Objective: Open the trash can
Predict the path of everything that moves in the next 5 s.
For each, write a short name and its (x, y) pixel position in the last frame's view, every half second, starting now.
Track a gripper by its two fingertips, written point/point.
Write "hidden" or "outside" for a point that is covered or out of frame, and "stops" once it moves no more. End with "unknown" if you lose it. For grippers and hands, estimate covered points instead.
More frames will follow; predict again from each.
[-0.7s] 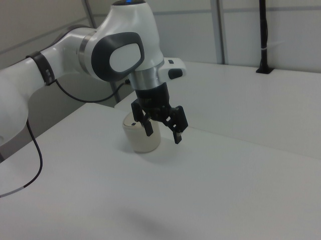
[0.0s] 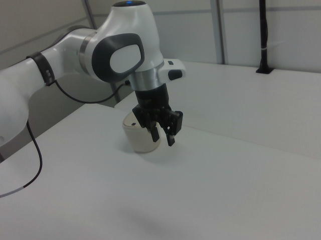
gripper: (173, 144)/(157, 140) (161, 142)/(161, 142) (146, 133)/(146, 132) (132, 121)/(132, 121) (130, 120)/(130, 119) (130, 124)/(130, 124) (132, 120)/(131, 120) (138, 120)/(136, 120) (165, 140)/(146, 138) (176, 143)/(150, 136) (171, 138)/(146, 131)

